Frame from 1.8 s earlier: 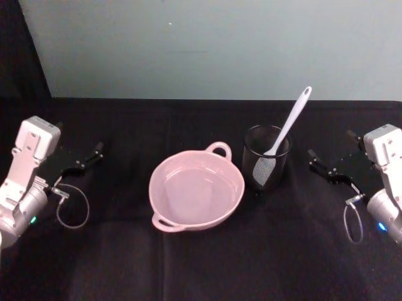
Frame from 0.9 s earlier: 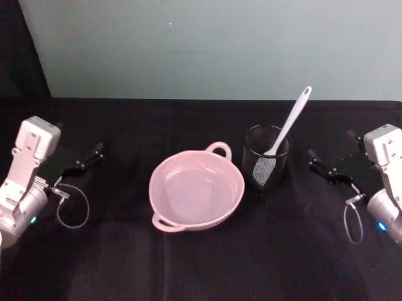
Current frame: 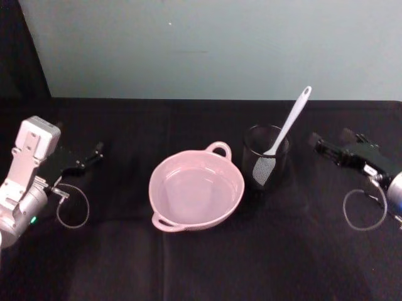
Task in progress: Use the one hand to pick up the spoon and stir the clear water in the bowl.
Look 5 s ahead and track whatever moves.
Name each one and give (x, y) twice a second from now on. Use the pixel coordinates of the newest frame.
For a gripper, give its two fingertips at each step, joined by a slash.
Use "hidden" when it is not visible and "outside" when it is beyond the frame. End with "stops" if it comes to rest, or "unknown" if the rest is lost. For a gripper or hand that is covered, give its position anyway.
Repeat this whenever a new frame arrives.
white silicone spatula spoon: (283, 138) (283, 138) (283, 138) (283, 138) (283, 138) (282, 138) (283, 135) (288, 105) (274, 77) (223, 105) (199, 149)
robot's right gripper: (312, 140)/(342, 134) (296, 120)/(319, 124) (279, 107)/(304, 110) (277, 105)/(302, 109) (282, 106)/(297, 108) (289, 107)/(293, 108) (290, 106)/(293, 106) (295, 72)/(299, 71) (284, 35)/(287, 33) (219, 77)/(222, 74) (191, 128)/(194, 124)

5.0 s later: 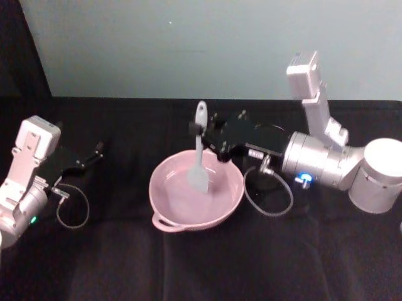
white silicone spatula spoon: (199, 149) (189, 169) (178, 173) (177, 152) (184, 145) (187, 161) (191, 176) (172, 161) (186, 134) (206, 146) (199, 167)
robot's right gripper: (191, 128)/(194, 124) (178, 162)/(180, 157) (161, 156)/(164, 151) (161, 127)/(164, 124) (181, 110)/(185, 107) (197, 129)/(200, 126) (179, 151)/(182, 147) (160, 134)/(164, 131) (176, 106)/(180, 104) (201, 109)/(205, 106) (189, 145)/(192, 141)

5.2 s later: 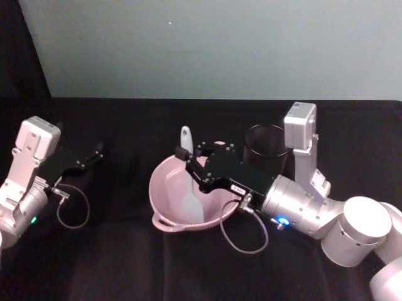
white silicone spatula spoon: (190, 177) (169, 163) (181, 137) (202, 135) (204, 160) (179, 173) (167, 157) (179, 137) (199, 135) (190, 154) (180, 173)
robot's right gripper: (177, 152)/(180, 148) (156, 135)/(160, 132) (168, 107)/(172, 104) (194, 103)/(198, 100) (193, 137)/(196, 133) (165, 151)/(169, 147) (151, 128)/(155, 125) (166, 104)/(170, 102) (193, 102)/(197, 100) (187, 132)/(191, 129) (162, 143)/(166, 140)

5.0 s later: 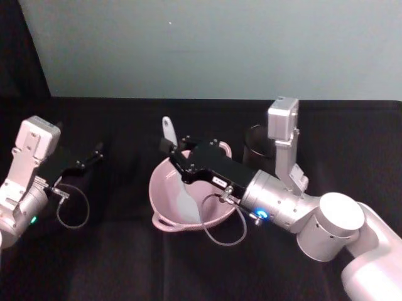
white silicone spatula spoon: (180, 173) (167, 164) (180, 141) (200, 145) (196, 164) (190, 166) (195, 150) (201, 133) (215, 115) (257, 83) (283, 76)
robot's right gripper: (162, 143)/(166, 140) (150, 132)/(153, 130) (168, 110)/(173, 107) (185, 115)/(189, 112) (179, 138)/(183, 135) (162, 143)/(165, 139) (156, 132)/(160, 129) (179, 98)/(183, 96) (207, 75)/(211, 74) (258, 40)/(262, 39) (288, 34)/(292, 35)

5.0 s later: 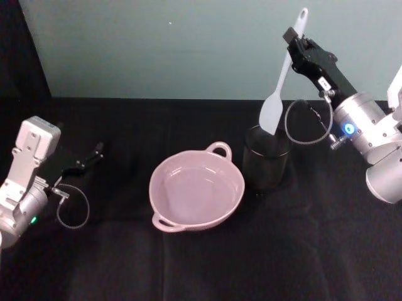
white silicone spatula spoon: (283, 76) (292, 91) (296, 101) (296, 111) (297, 119) (294, 125) (293, 128) (295, 126) (297, 123) (297, 125) (295, 127)
robot's right gripper: (288, 34)/(292, 35) (302, 52)/(306, 52) (308, 63)/(312, 63) (309, 74)/(313, 75) (309, 83)/(313, 84) (306, 90)/(310, 91) (303, 94)/(307, 95) (306, 92)/(310, 93) (311, 87)/(315, 88) (311, 90)/(315, 91) (308, 92)/(312, 92)

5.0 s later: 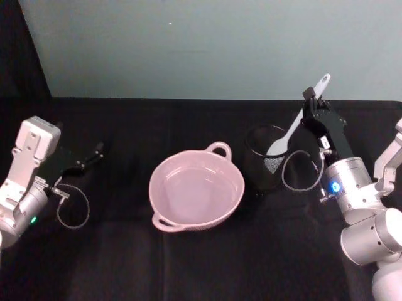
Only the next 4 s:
white silicone spatula spoon: (295, 127) (291, 128) (287, 130) stops
robot's right gripper: (308, 92)/(312, 92) (306, 92)/(310, 93) (299, 89)/(315, 92) (293, 88)/(321, 94) (297, 89)/(326, 95) (340, 77)/(367, 84) (371, 72)/outside (377, 80)/outside (372, 88)/outside

